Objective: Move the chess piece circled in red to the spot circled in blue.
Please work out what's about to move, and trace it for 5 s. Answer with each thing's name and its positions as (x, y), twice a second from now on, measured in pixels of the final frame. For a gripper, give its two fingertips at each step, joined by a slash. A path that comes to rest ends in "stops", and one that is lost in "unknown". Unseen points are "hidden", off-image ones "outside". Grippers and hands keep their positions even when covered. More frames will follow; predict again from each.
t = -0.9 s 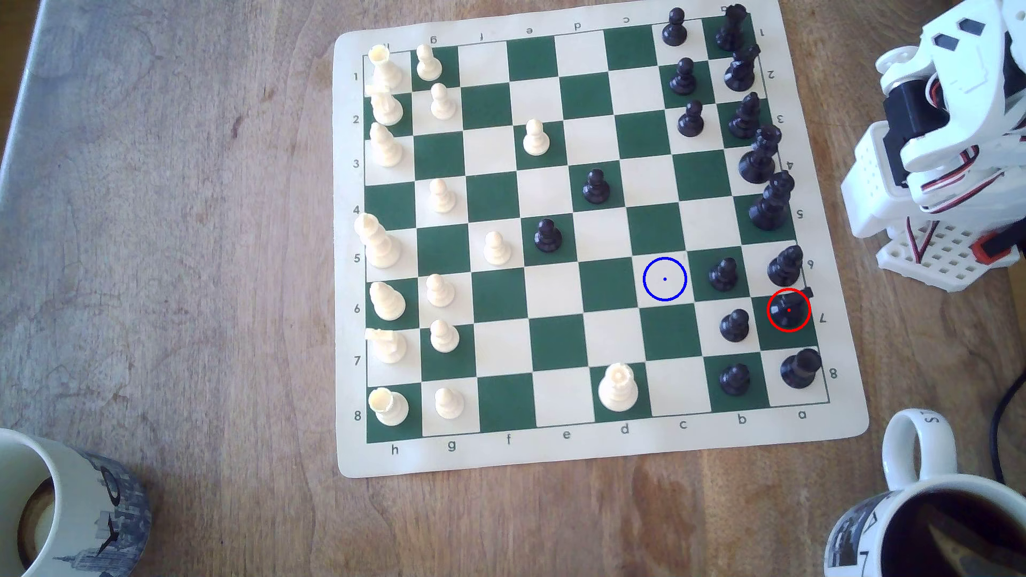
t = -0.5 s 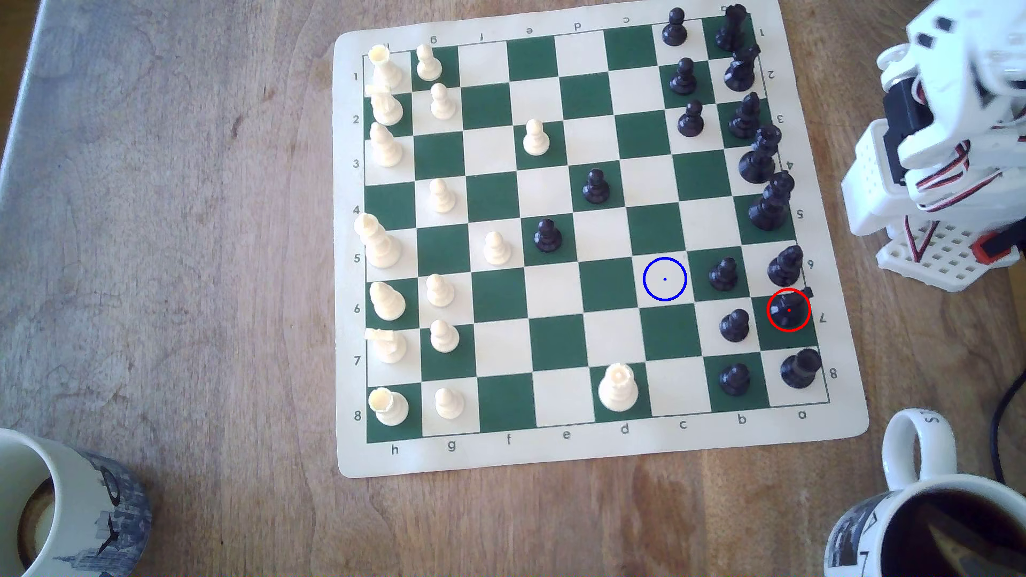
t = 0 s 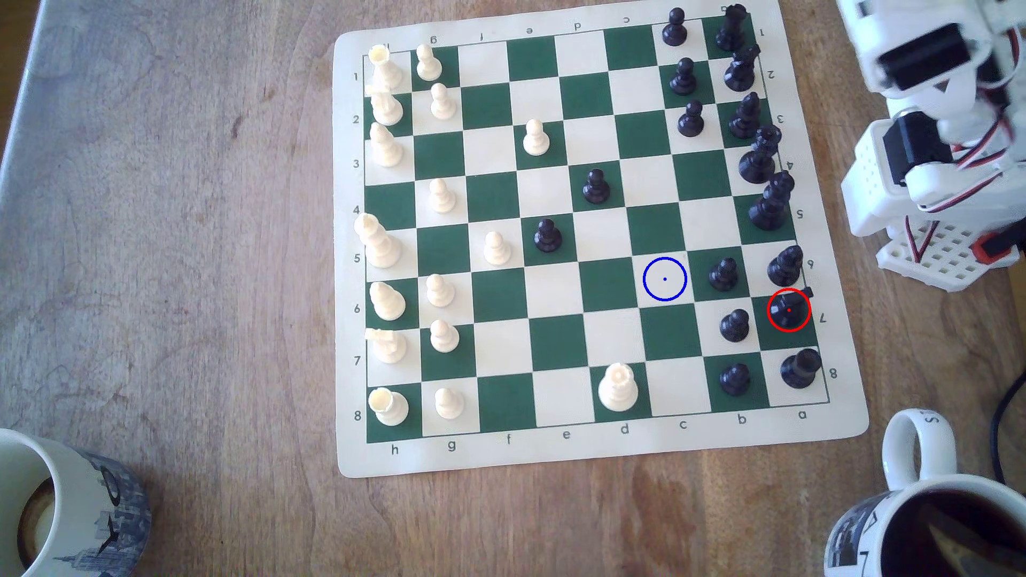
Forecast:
black chess knight: (790, 308) (790, 308) (790, 308) (790, 308) (790, 308) (790, 308) (790, 308) (790, 308) (783, 307) (747, 298) (688, 277)
gripper: outside (688, 40)/(687, 47) (725, 182)/(726, 182) (776, 248)/(785, 243) (803, 286)/(825, 274) (791, 297)/(814, 285) (783, 307)/(803, 296) (788, 312)/(800, 304) (797, 313)/(801, 310) (759, 316)/(763, 313) (674, 279)/(679, 277)

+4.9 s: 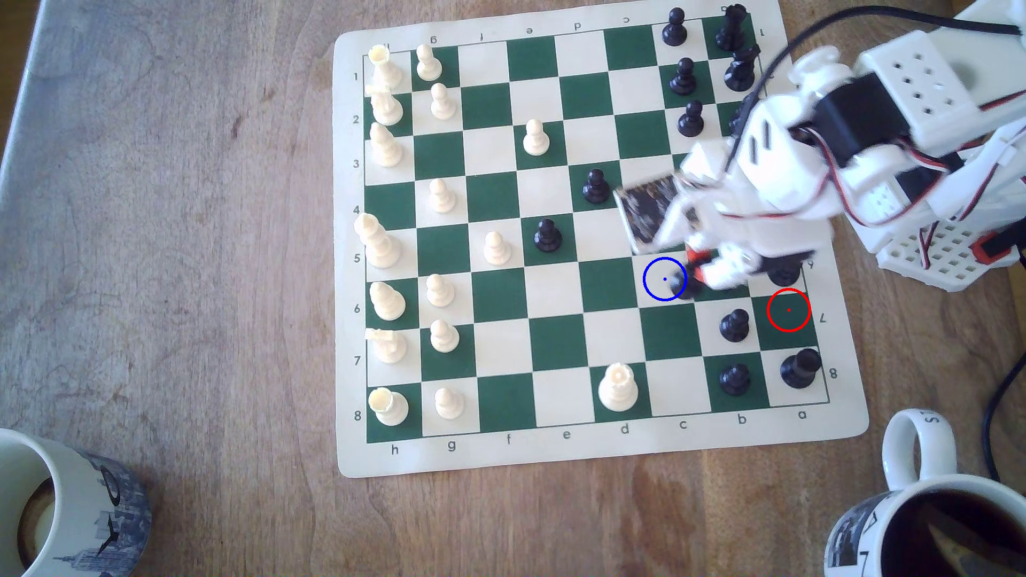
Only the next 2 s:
black chess knight: (691, 277) (676, 275) (664, 274) stops
gripper: (689, 285)/(694, 283) (659, 276)/(664, 275) (658, 277)/(663, 276) (658, 283)/(663, 282) (653, 260)/(688, 252)

